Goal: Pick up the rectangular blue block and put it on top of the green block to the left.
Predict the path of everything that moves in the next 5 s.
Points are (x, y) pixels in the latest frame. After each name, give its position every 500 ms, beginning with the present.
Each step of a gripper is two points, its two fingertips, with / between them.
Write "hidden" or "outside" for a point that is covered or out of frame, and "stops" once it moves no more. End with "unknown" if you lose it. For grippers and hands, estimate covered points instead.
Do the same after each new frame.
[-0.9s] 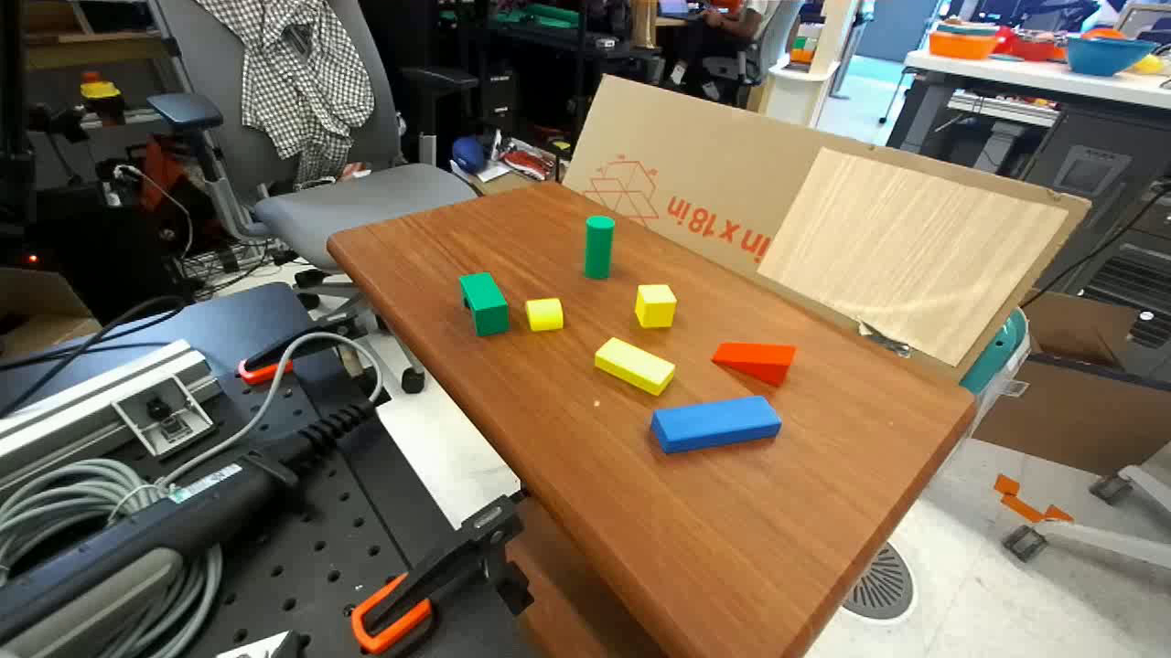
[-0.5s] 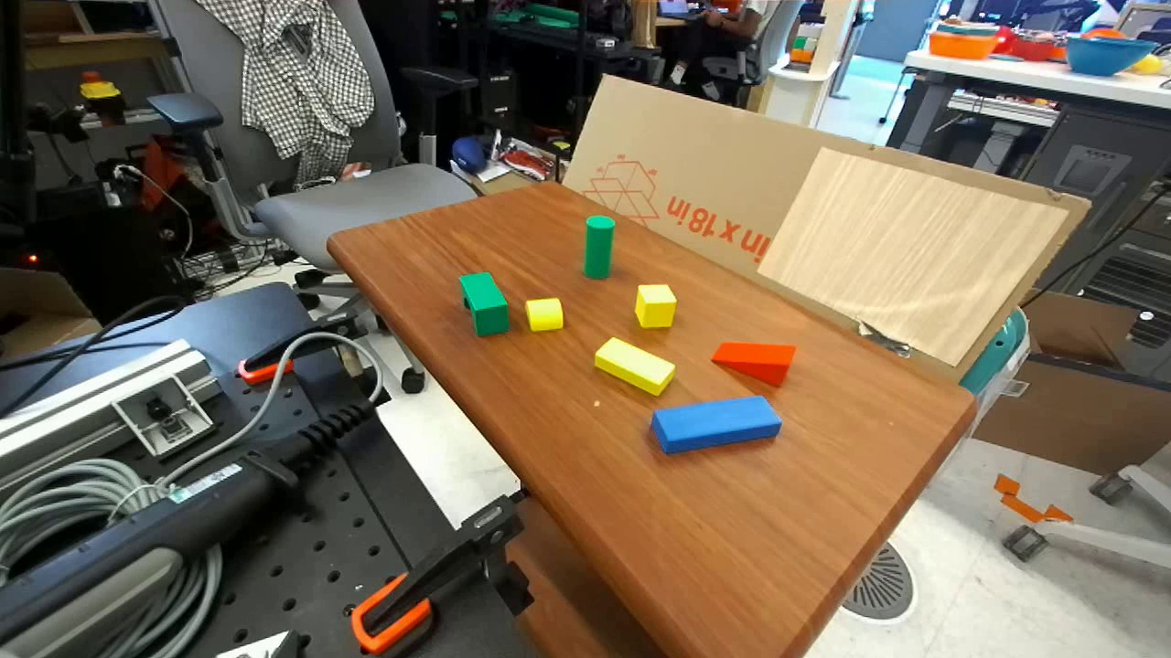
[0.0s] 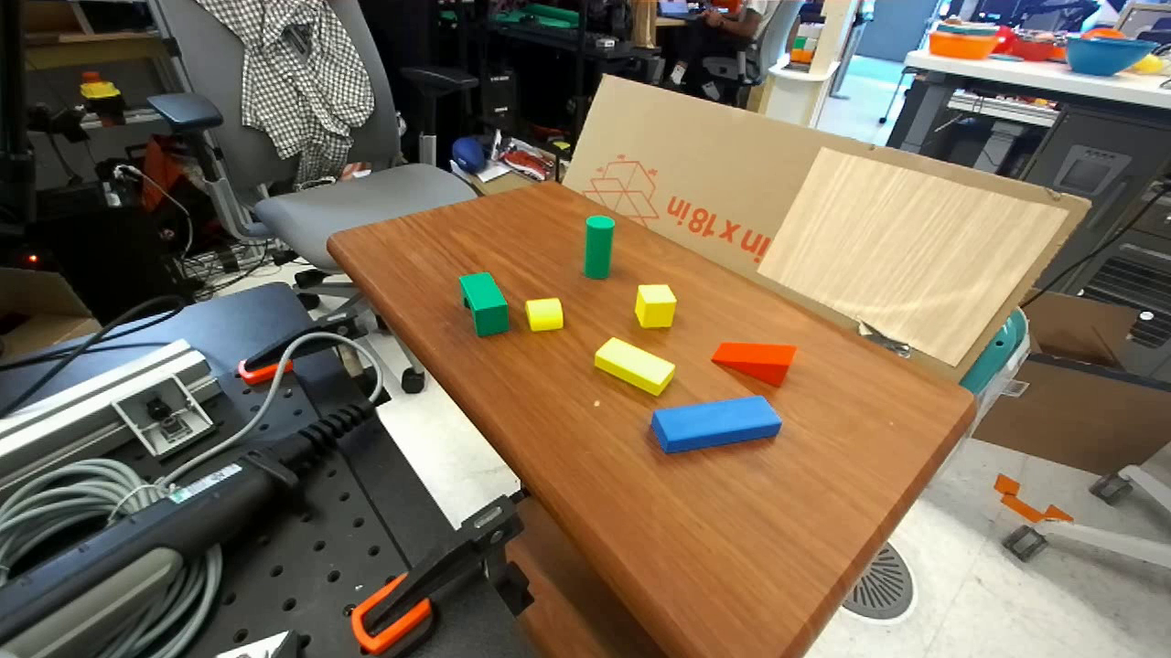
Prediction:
blue rectangular block: (715, 424) (715, 424) (715, 424) (715, 424) (715, 424) (716, 424) (717, 424) (715, 420) (651, 364) (534, 313) (475, 299)
long yellow block: (633, 366) (633, 366) (633, 366) (633, 366) (633, 366) (633, 365) (635, 364) (635, 361) (607, 346) stops
gripper: outside outside (538, 302)/(488, 226) (623, 521)/(575, 396) (675, 508)/(649, 411) (688, 483)/(671, 402) (734, 451)/(715, 388) (725, 451)/(714, 419) (673, 395)/(661, 369) (533, 313)/(517, 292) (487, 316)/(466, 296)

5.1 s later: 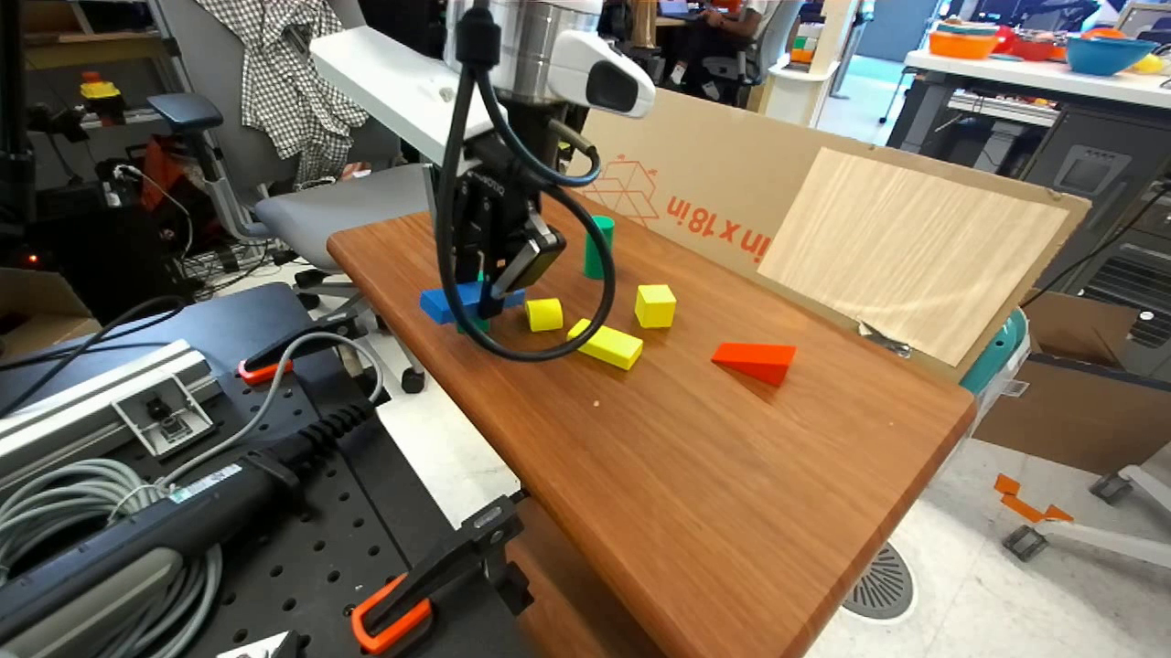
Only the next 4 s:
blue rectangular block: (472, 300) (467, 283) (464, 274) (461, 279) (462, 286) (468, 293) stops
gripper: (487, 315)/(465, 296) (490, 291)/(463, 277) (482, 280)/(452, 269) (471, 286)/(437, 279) (487, 289)/(451, 289) (495, 299)/(443, 300) (526, 282)/(426, 282) (606, 230)/(498, 224) unknown

